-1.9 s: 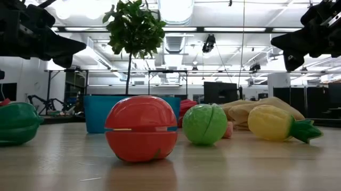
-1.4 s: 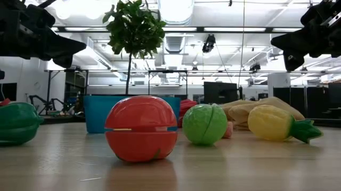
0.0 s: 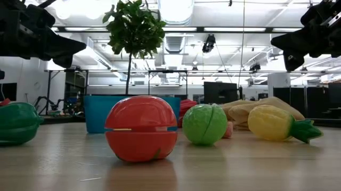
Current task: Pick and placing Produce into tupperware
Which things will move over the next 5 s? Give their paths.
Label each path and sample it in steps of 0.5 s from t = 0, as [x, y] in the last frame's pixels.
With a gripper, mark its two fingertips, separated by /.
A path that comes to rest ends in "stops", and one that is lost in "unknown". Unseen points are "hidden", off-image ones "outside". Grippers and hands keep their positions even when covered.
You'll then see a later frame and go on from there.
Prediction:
robot's left gripper: [84, 50]/[84, 50] [84, 50]/[84, 50] [84, 50]/[84, 50] [84, 50]/[84, 50] [84, 50]/[84, 50] [85, 26]/[85, 26] [97, 4]/[94, 0] outside outside [126, 15]/[124, 9] outside
robot's right gripper: [272, 43]/[272, 43] [272, 43]/[272, 43] [272, 43]/[272, 43] [272, 43]/[272, 43] [268, 43]/[268, 43] [272, 15]/[272, 16] outside outside outside [242, 15]/[240, 24] [241, 42]/[237, 47]

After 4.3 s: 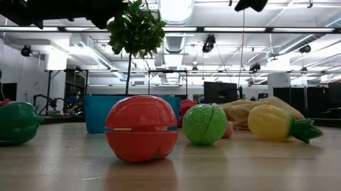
small dark red toy fruit: hidden hidden hidden hidden hidden hidden hidden hidden hidden [177, 74] [162, 70]
small pink-orange toy food piece: [225, 130] [225, 130] [225, 130] [225, 130] [225, 130] [226, 130] [236, 130] [243, 129] stops
robot's left gripper: [125, 7]/[123, 1] [111, 4]/outside outside outside outside outside stops
robot's right gripper: [239, 1]/[237, 11] [246, 35]/[241, 41] [229, 46]/[223, 52] [211, 86]/[207, 89] [202, 103]/[199, 105] [207, 126]/[203, 124] [208, 138]/[204, 135] [208, 137]/[204, 134] [208, 134]/[206, 133] [192, 96]/[192, 96] [151, 64]/[152, 64]

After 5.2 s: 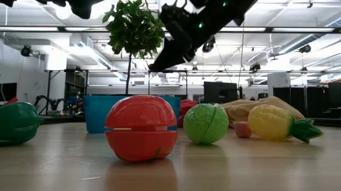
small dark red toy fruit: [152, 67] [159, 80] [161, 85] [160, 86] hidden hidden hidden hidden hidden hidden hidden
robot's right gripper: [152, 70]/[154, 70] [158, 82]/[160, 83] [162, 89]/[163, 89] [157, 96]/[159, 96] [157, 103]/[159, 102] [158, 102]/[160, 100] [171, 92]/[173, 92] [194, 25]/[194, 31] [219, 45]/[216, 56] [224, 87]/[227, 94] [230, 111]/[238, 113]

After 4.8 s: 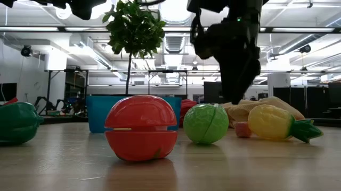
small pink-orange toy food piece: [243, 129] [243, 129] [243, 129] [243, 129] [243, 129] [242, 129] [241, 129] [228, 118] [206, 99] [185, 83] hidden
robot's right gripper: [227, 100]/[234, 104] [237, 119]/[245, 120] [237, 127]/[244, 128] [238, 127]/[243, 129] [239, 128]/[243, 129] [241, 129]/[243, 129] [239, 128]/[240, 128] [229, 118]/[230, 119] [208, 97]/[209, 98] [179, 76]/[181, 78] [162, 73]/[164, 74]

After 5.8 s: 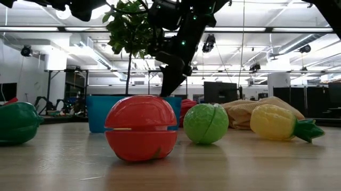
robot's left gripper: [103, 2]/outside [103, 2]/outside [103, 3]/outside [105, 3]/outside [105, 3]/outside [106, 4]/outside [107, 5]/outside [109, 7]/[104, 1] stops
robot's right gripper: [163, 97]/[164, 97] [164, 98]/[166, 97] [168, 97]/[170, 96] [185, 64]/[186, 64] [220, 16]/[218, 20] outside [286, 5]/[274, 42] [295, 57]/[278, 73] [272, 89]/[265, 91] [271, 112]/[265, 108] [274, 133]/[267, 124]

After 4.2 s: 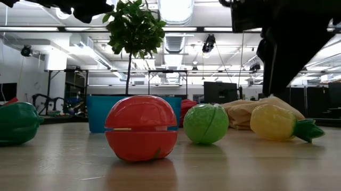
yellow toy pineapple: [285, 124] [287, 124] [287, 124] [286, 123] [284, 123] [282, 119] [252, 103] [215, 86] [178, 70] [161, 75] [158, 91]
robot's right gripper: [271, 96]/[265, 96] [273, 122]/[266, 115] [278, 139]/[271, 129] [276, 140]/[270, 130] [273, 137]/[270, 131] [273, 133]/[269, 128] [244, 114]/[243, 112] [200, 90]/[202, 91] [162, 69]/[167, 72] [151, 83]/[157, 85] [151, 97]/[157, 97]

